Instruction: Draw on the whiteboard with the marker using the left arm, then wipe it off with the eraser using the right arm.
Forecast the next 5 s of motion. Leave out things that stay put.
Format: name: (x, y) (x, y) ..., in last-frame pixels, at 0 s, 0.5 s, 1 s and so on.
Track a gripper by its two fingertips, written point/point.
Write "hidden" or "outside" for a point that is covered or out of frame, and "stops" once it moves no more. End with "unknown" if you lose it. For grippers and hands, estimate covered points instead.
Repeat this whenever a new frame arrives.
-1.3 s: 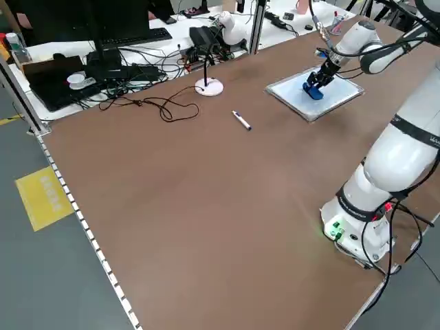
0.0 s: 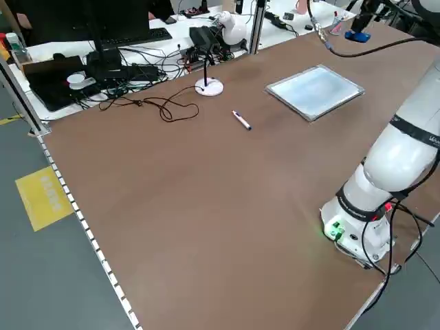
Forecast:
blue eraser: (357, 36) (365, 39) (372, 42) (379, 45) (377, 51) (375, 56) stops
robot gripper: (353, 34)/(357, 32) (360, 38)/(366, 35) (368, 41)/(374, 38) (376, 45)/(382, 41) (374, 49)/(379, 46) (371, 54)/(377, 51) (368, 57)/(377, 54) (364, 53)/(376, 50) (357, 45)/(369, 42) outside outside

